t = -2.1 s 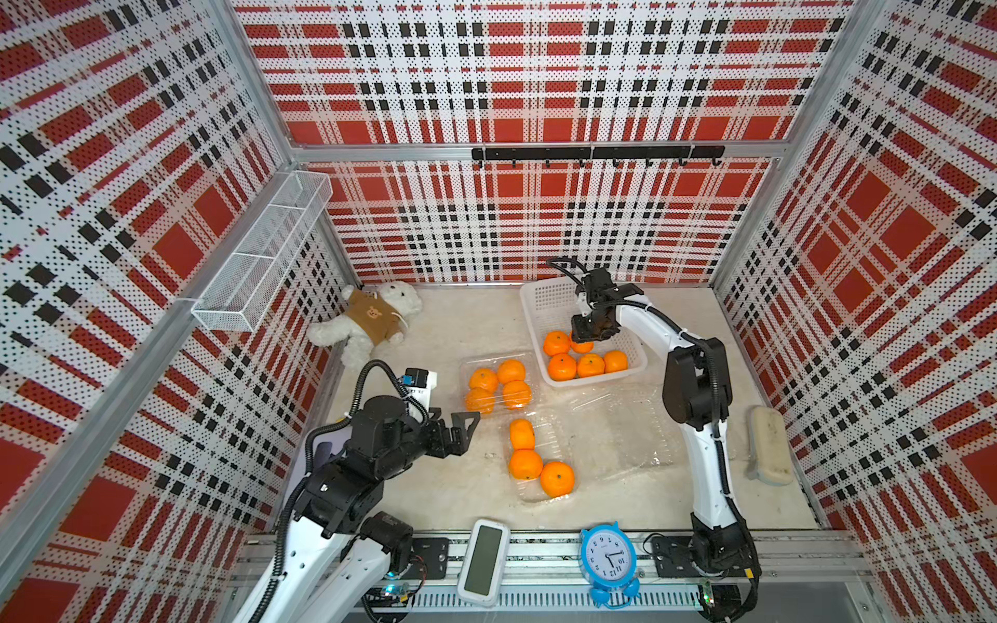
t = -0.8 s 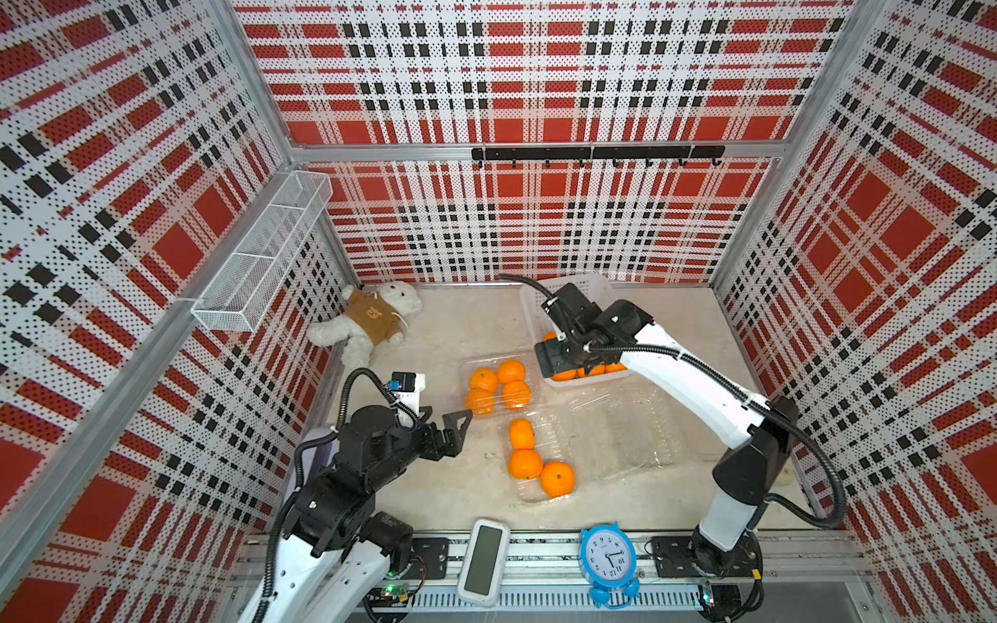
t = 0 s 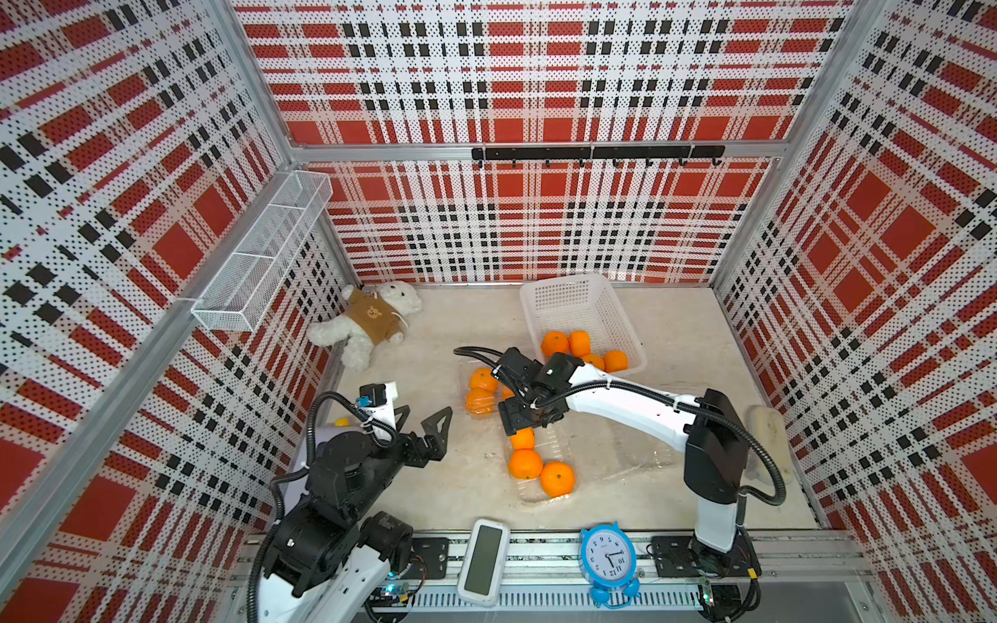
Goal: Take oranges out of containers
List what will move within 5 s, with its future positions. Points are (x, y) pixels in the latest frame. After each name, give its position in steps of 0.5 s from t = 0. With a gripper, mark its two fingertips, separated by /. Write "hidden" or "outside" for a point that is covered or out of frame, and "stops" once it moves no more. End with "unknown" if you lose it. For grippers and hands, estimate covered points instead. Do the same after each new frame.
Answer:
orange: (522, 435) (523, 436) (525, 426) (564, 365) (596, 329) (603, 332) (601, 338) (601, 338) (601, 338) hidden (601, 338)
robot's right gripper: (507, 426)/(539, 416) (510, 437)/(536, 429) (515, 430)/(531, 423) (543, 368)/(560, 363) (592, 322)/(606, 317) (592, 330)/(605, 325) (594, 335)/(608, 330) (591, 338)/(612, 331) (585, 331)/(618, 323) (531, 435)/(554, 402) (517, 470)/(524, 430)

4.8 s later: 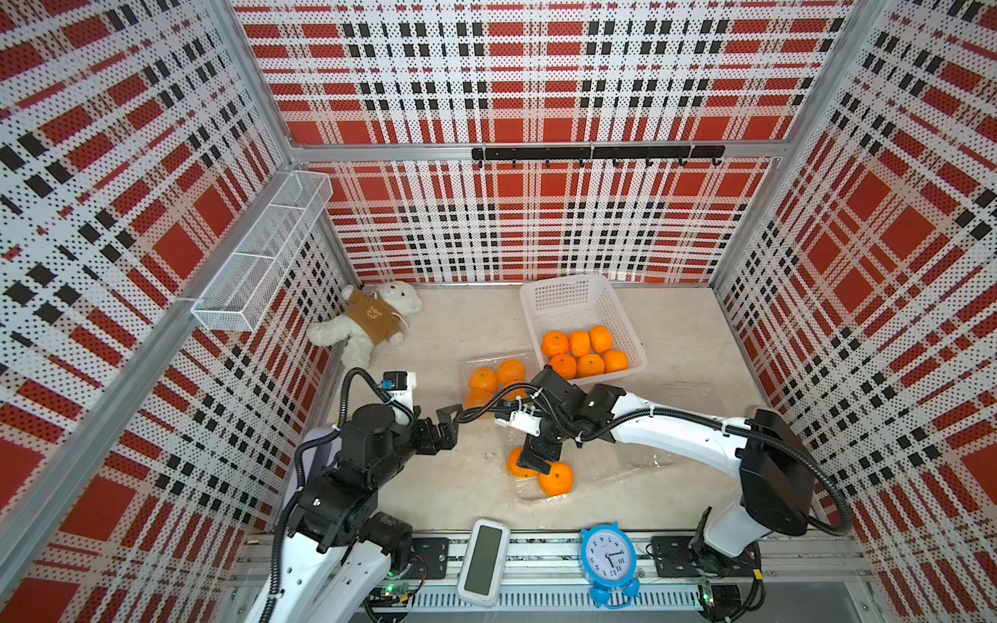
orange: (523, 461) (523, 461) (524, 451) (530, 390) (546, 312) (552, 313) (549, 320) stops
robot's right gripper: (519, 465)/(529, 426) (520, 473)/(522, 437) (525, 474)/(525, 455) (532, 391)/(541, 376) (531, 319)/(547, 312) (550, 307)/(565, 306) (536, 320)/(551, 318) (537, 321)/(554, 319) (534, 322)/(556, 319) (541, 309)/(572, 302) (533, 411)/(562, 388)

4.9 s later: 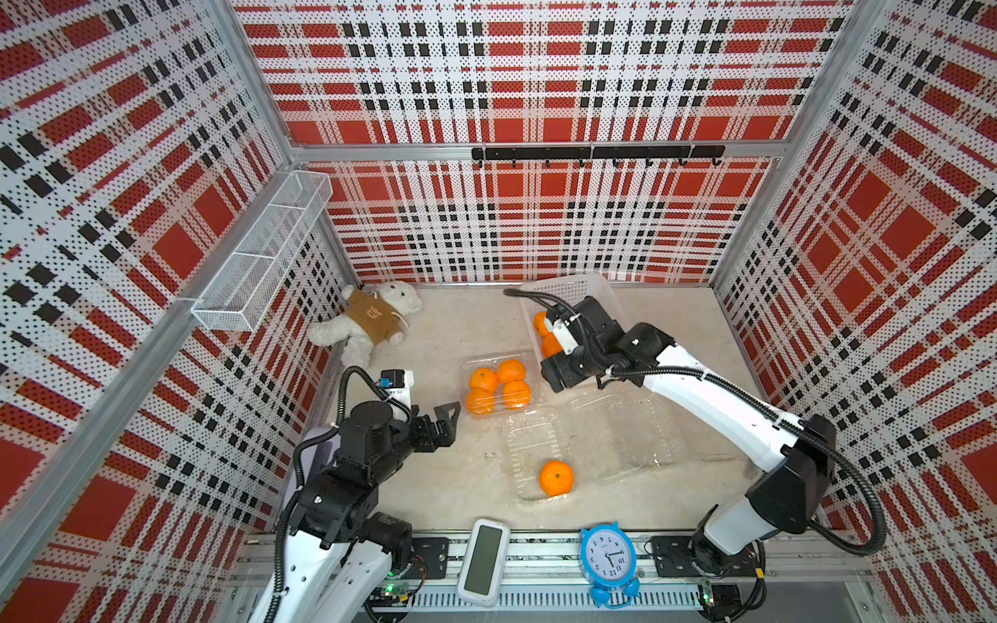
orange: (556, 478) (556, 478) (556, 480) (555, 481) (552, 460) (555, 367) (567, 318) (570, 315) (569, 319) (569, 323) hidden
robot's right gripper: (542, 376)/(574, 358) (537, 470)/(568, 448) (534, 479)/(570, 466) (536, 482)/(572, 470) (533, 476)/(561, 463) (529, 379)/(558, 368) (557, 309)/(583, 303) (563, 304)/(585, 303) (557, 316)/(579, 316) (554, 320)/(580, 320) (551, 310)/(578, 305)

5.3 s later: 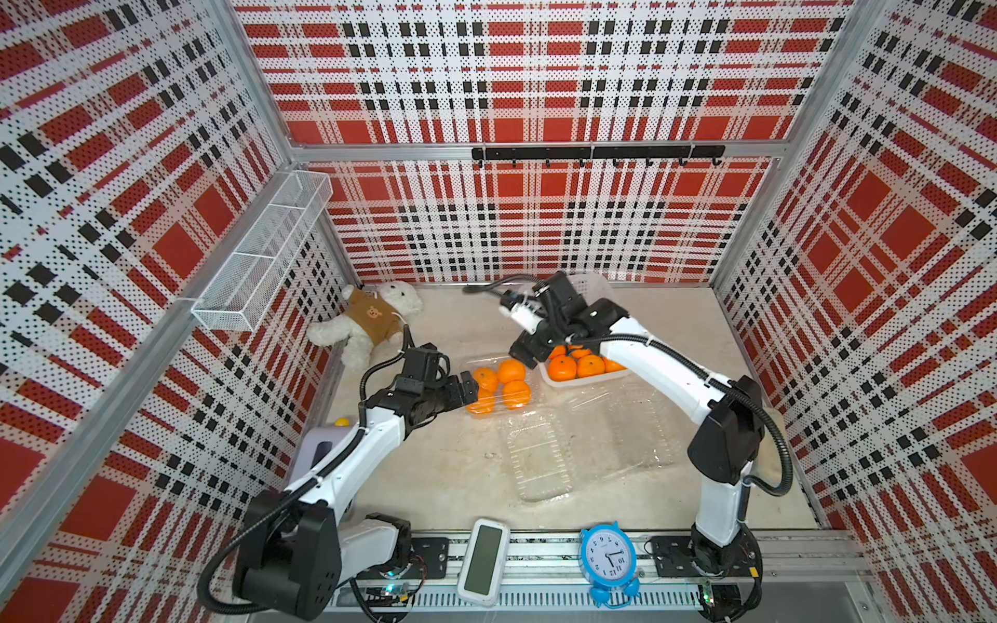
robot's left gripper: (442, 399)/(477, 386) (452, 378)/(479, 362) (462, 359)/(485, 342) (465, 359)/(489, 343) (471, 352)/(494, 337) (474, 349)/(497, 335) (403, 311)/(428, 292) (413, 387)/(435, 365) (424, 397)/(445, 375) (431, 400)/(452, 379) (435, 400)/(455, 380)
robot's right gripper: (511, 354)/(532, 327) (500, 400)/(505, 364) (493, 396)/(495, 358) (494, 406)/(493, 367) (497, 407)/(495, 372) (495, 406)/(492, 370) (494, 400)/(492, 374) (488, 390)/(488, 388) (493, 397)/(493, 378) (500, 391)/(501, 367) (498, 380)/(498, 363)

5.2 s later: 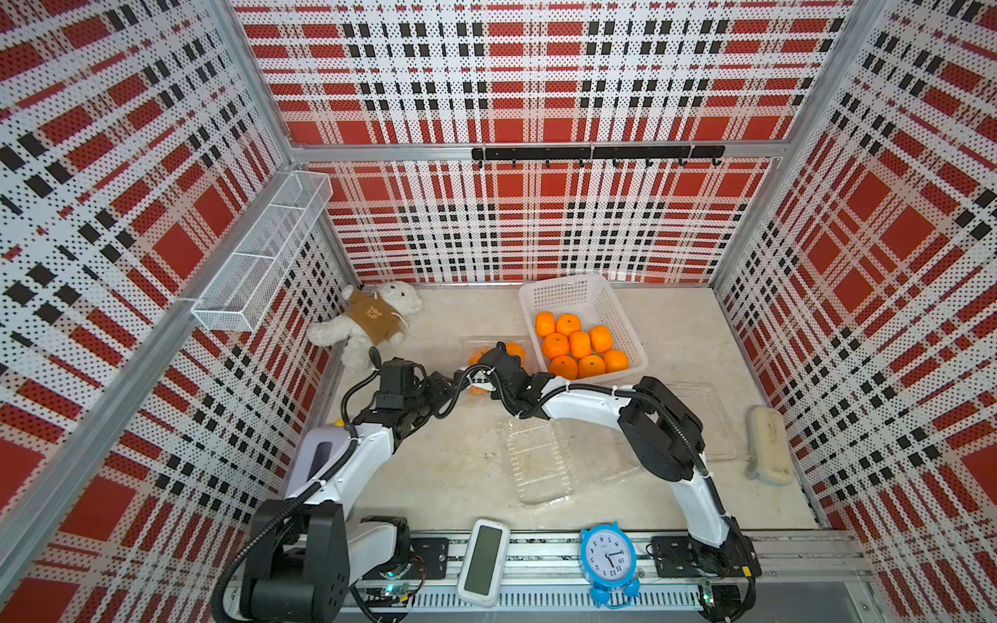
robot's left gripper: (436, 401)/(455, 383) (458, 400)/(475, 385) (474, 400)/(488, 383) (489, 394)/(494, 379) (490, 391)/(495, 377) (492, 384)/(496, 374) (488, 392)/(492, 384) (484, 406)/(489, 397) (467, 396)/(475, 381) (475, 398)/(484, 382) (480, 392)/(488, 376)

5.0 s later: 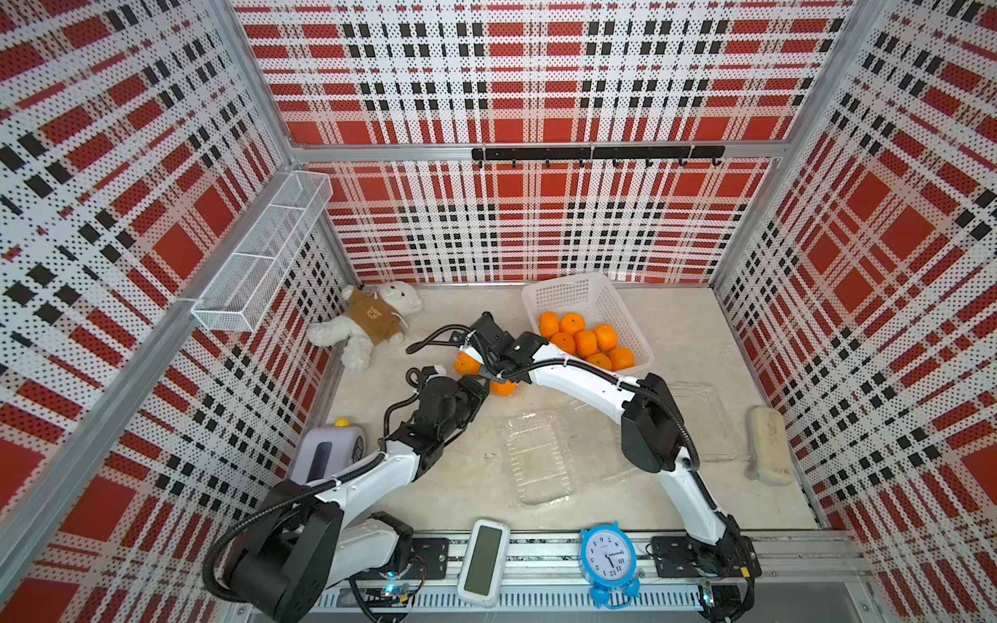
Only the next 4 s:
robot's left gripper: (480, 392)/(488, 376) (472, 390)/(480, 374) (466, 391)/(474, 376) (474, 384)/(475, 382) (472, 399)/(473, 398) (447, 404)/(453, 395) (430, 406)/(443, 390) (388, 383)/(420, 359) (395, 396)/(429, 377)
robot's right gripper: (494, 355)/(495, 354) (494, 359)/(494, 358) (493, 364)/(494, 363) (496, 362)/(496, 361) (492, 336)/(495, 330) (481, 321)/(500, 288) (491, 319)/(517, 287) (478, 340)/(514, 329) (478, 361)/(511, 363)

